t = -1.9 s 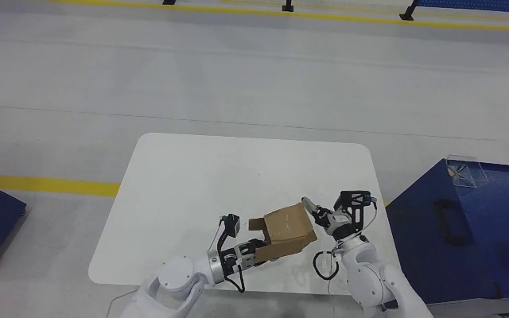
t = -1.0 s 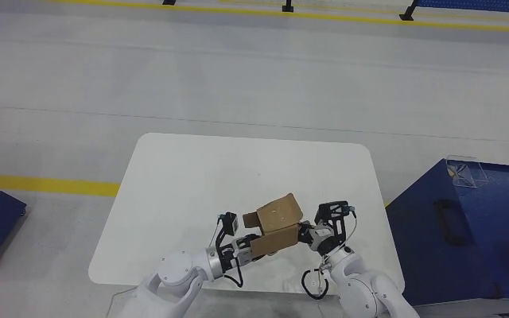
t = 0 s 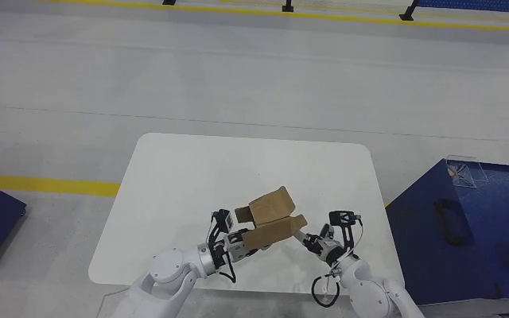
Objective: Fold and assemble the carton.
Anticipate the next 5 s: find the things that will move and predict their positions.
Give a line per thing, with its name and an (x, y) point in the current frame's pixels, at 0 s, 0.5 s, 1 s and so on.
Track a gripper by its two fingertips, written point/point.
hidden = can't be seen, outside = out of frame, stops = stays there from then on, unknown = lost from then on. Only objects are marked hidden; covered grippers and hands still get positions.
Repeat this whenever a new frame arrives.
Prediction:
brown cardboard carton: (270, 219) (272, 220) (274, 222) (277, 224) stops
robot's left gripper: (273, 231)/(273, 230) (275, 232)/(275, 232) (277, 233)/(277, 233) (280, 235)/(280, 235) stops
robot's right gripper: (290, 230)/(323, 230) (297, 220)/(322, 223) (297, 216)/(324, 216) (294, 215)/(325, 215) (291, 218)/(323, 217) (306, 211)/(333, 217) (320, 207)/(347, 219) (296, 223)/(322, 229) (294, 218)/(321, 223) (292, 215)/(322, 219) (289, 217)/(319, 220)

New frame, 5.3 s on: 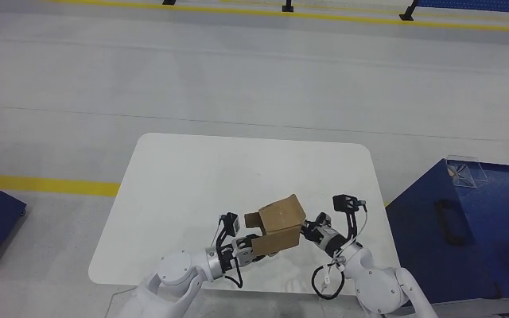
brown cardboard carton: (277, 226) (275, 225) (276, 224) (277, 225) (278, 225) (269, 216) (251, 232) (251, 237) stops
robot's left gripper: (281, 238)/(281, 237) (279, 238)/(279, 237) (280, 236)/(280, 236) (279, 237)/(279, 237) (282, 238)/(282, 237) (288, 228)/(287, 228) (259, 247)/(258, 247) (271, 254)/(260, 240) (276, 248)/(251, 201) (264, 241)/(245, 198) (264, 241)/(244, 198)
robot's right gripper: (287, 216)/(317, 219) (291, 216)/(318, 224) (299, 206)/(323, 216) (350, 181)/(355, 205) stops

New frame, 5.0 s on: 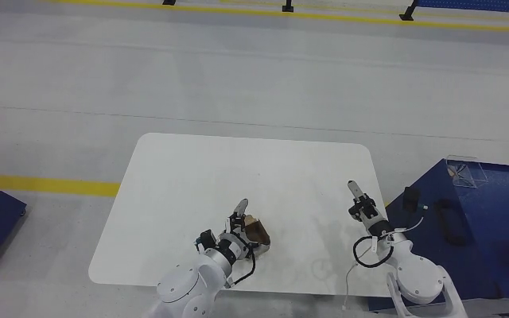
brown cardboard carton: (252, 238) (252, 238) (252, 238) (253, 236) (254, 235) (255, 234) (255, 233) (250, 229) (245, 225) stops
robot's left gripper: (264, 241)/(244, 198) (208, 268)/(220, 224) (216, 267)/(233, 226) (225, 268)/(244, 228) (229, 270)/(249, 229) (230, 267)/(247, 225) (230, 249)/(244, 212) (228, 249)/(240, 212) (228, 249)/(240, 212) (228, 249)/(240, 212) (226, 234)/(222, 205)
robot's right gripper: (350, 181)/(355, 205) (299, 205)/(328, 218) (269, 217)/(306, 226) (259, 225)/(298, 230) (259, 226)/(299, 229) (262, 219)/(303, 222) (274, 231)/(312, 230) (269, 246)/(307, 240) (265, 218)/(302, 222) (274, 201)/(307, 215) (286, 187)/(316, 205)

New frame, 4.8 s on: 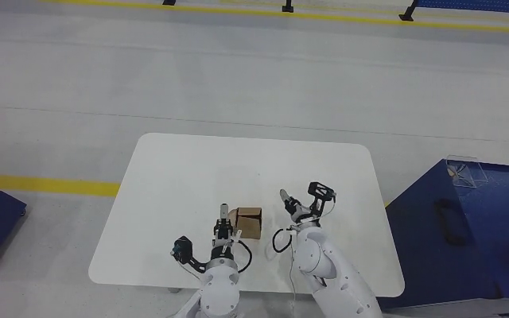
robot's left gripper: (222, 237)/(224, 203) (223, 235)/(213, 205) (227, 235)/(207, 211) (224, 227)/(204, 205) (224, 220)/(199, 203) (227, 226)/(207, 205) (227, 230)/(209, 205) (227, 224)/(210, 199) (222, 214)/(201, 196) (226, 212)/(206, 199) (235, 213)/(216, 199)
robot's right gripper: (280, 190)/(312, 205) (275, 190)/(308, 203) (249, 204)/(289, 204) (245, 209)/(286, 207) (245, 213)/(285, 211) (253, 211)/(293, 209) (267, 202)/(308, 203) (247, 213)/(288, 209) (247, 218)/(287, 212) (253, 217)/(293, 211) (257, 220)/(297, 212)

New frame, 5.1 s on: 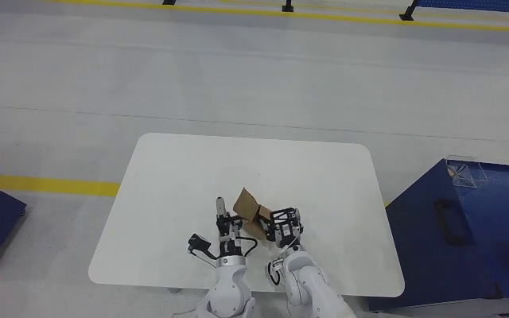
brown cardboard carton: (254, 217) (257, 223) (258, 221) (258, 221) (258, 221) (258, 221) (260, 220) (266, 219) (265, 219) (267, 217) (269, 216)
robot's left gripper: (236, 212)/(218, 198) (238, 211)/(220, 198) (243, 214)/(230, 198) (241, 214)/(228, 198) (223, 214)/(214, 192) (232, 227)/(240, 200) (245, 227)/(254, 206) (251, 224)/(258, 211) (253, 224)/(259, 211) (254, 224)/(262, 211) (256, 222)/(264, 209)
robot's right gripper: (258, 220)/(297, 212) (261, 219)/(300, 210) (276, 205)/(316, 205) (278, 203)/(317, 206) (284, 197)/(322, 205) (283, 195)/(319, 203) (277, 198)/(315, 203) (279, 197)/(317, 201) (270, 206)/(307, 207) (273, 206)/(309, 208) (276, 193)/(310, 197)

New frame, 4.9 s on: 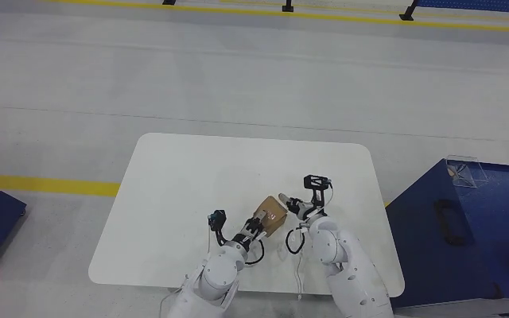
brown cardboard carton: (270, 216) (269, 217) (269, 217) (270, 217) (270, 216) (269, 217) (268, 217) (269, 218) (270, 220) (272, 223) (274, 227)
robot's left gripper: (256, 222)/(265, 209) (255, 222)/(262, 209) (256, 224)/(264, 211) (257, 223)/(265, 210) (258, 223)/(266, 210) (247, 218)/(264, 203) (239, 208)/(270, 209) (239, 213)/(273, 240) (246, 209)/(278, 236) (261, 215)/(277, 226) (259, 235)/(271, 226)
robot's right gripper: (278, 195)/(313, 199) (269, 197)/(304, 199) (270, 198)/(305, 200) (276, 192)/(309, 198) (270, 198)/(303, 201) (274, 193)/(307, 199) (275, 196)/(309, 201) (262, 198)/(297, 198) (285, 187)/(317, 195) (300, 183)/(330, 197) (301, 184)/(329, 200)

